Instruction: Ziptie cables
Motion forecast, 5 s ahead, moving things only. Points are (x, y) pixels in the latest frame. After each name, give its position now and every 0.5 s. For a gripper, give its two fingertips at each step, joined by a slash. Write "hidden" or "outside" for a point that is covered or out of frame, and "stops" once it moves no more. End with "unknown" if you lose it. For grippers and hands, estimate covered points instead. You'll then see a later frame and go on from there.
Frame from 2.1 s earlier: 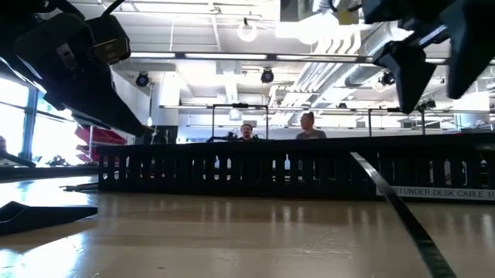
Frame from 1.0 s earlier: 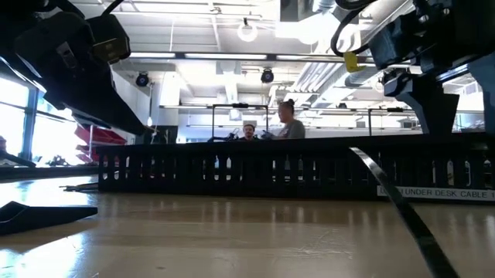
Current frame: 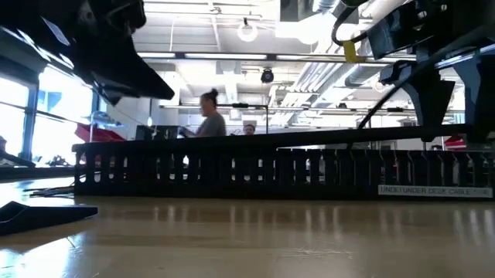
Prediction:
black slotted cable tray: (285, 174) (256, 170) (243, 169) (247, 169) (252, 172) (252, 157) (254, 163) (259, 173) stops
long black tray lid: (282, 140) (250, 129) (232, 124) (241, 137) (245, 141) (247, 120) (250, 129) (254, 141) stops
black zip tie: (410, 77) (415, 152) (317, 65) (260, 64) (242, 179) (302, 107) (325, 152) (351, 206) (386, 208) (397, 205) (408, 202)
black cable bundle: (283, 190) (258, 187) (246, 187) (249, 188) (253, 192) (254, 174) (255, 183) (258, 193) stops
robot's left gripper: (175, 98)/(175, 98) (145, 87)/(145, 87) (121, 87)/(121, 87) (72, 109)/(72, 109) (48, 170)/(48, 170) (83, 133)/(83, 133) (57, 160)/(57, 160) outside (134, 64)/(134, 64) (191, 36)/(191, 36) (203, 106)/(203, 106)
robot's right gripper: (470, 142)/(433, 140) (451, 146)/(414, 142) (426, 101)/(396, 102) (412, 149)/(389, 151) (429, 164)/(404, 164) (446, 165)/(415, 165) (449, 170)/(418, 168) (453, 171)/(419, 169) (466, 180)/(422, 175) (445, 100)/(407, 102) (343, 124)/(343, 125)

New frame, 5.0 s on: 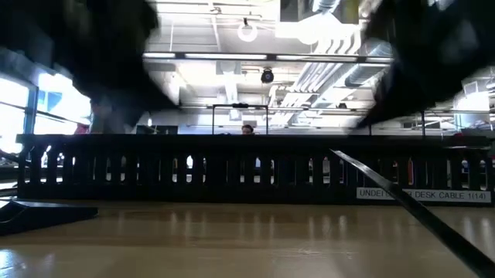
black slotted cable tray: (258, 175) (268, 176) (270, 176) (264, 176) (248, 174) (243, 172) stops
long black tray lid: (255, 142) (267, 148) (270, 150) (264, 150) (247, 152) (242, 154) stops
black zip tie: (408, 202) (377, 221) (369, 224) (358, 225) (343, 220) (319, 209) (293, 198) (282, 193) stops
black cable bundle: (258, 194) (267, 194) (268, 194) (264, 193) (251, 189) (246, 186) (245, 183) stops
robot's left gripper: (203, 106)/(203, 106) (195, 54)/(195, 54) (129, 170)/(129, 170) (135, 99)/(135, 99) (164, 173)/(164, 173) (186, 114)/(186, 114) (140, 56)/(140, 56) (122, 95)/(122, 95) (130, 82)/(130, 82) (128, 88)/(128, 88) (128, 86)/(128, 86)
robot's right gripper: (343, 124)/(343, 125) (338, 76)/(338, 77) (383, 168)/(383, 168) (379, 105)/(379, 105) (363, 166)/(363, 166) (316, 154)/(316, 154) (370, 53)/(370, 53) (411, 39)/(411, 39) (404, 49)/(404, 49) (397, 56)/(397, 56) (397, 57)/(397, 57)

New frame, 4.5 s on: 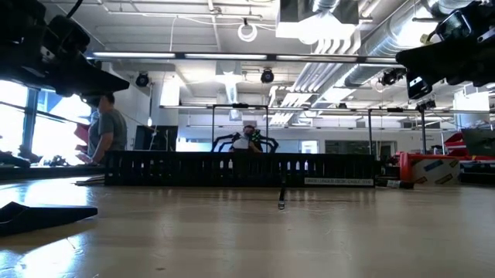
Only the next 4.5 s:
robot's left gripper: (128, 88)/(128, 88) (128, 86)/(128, 86) (124, 53)/(124, 53) stops
robot's right gripper: (397, 56)/(397, 56) (397, 57)/(397, 57) (407, 48)/(407, 48) stops

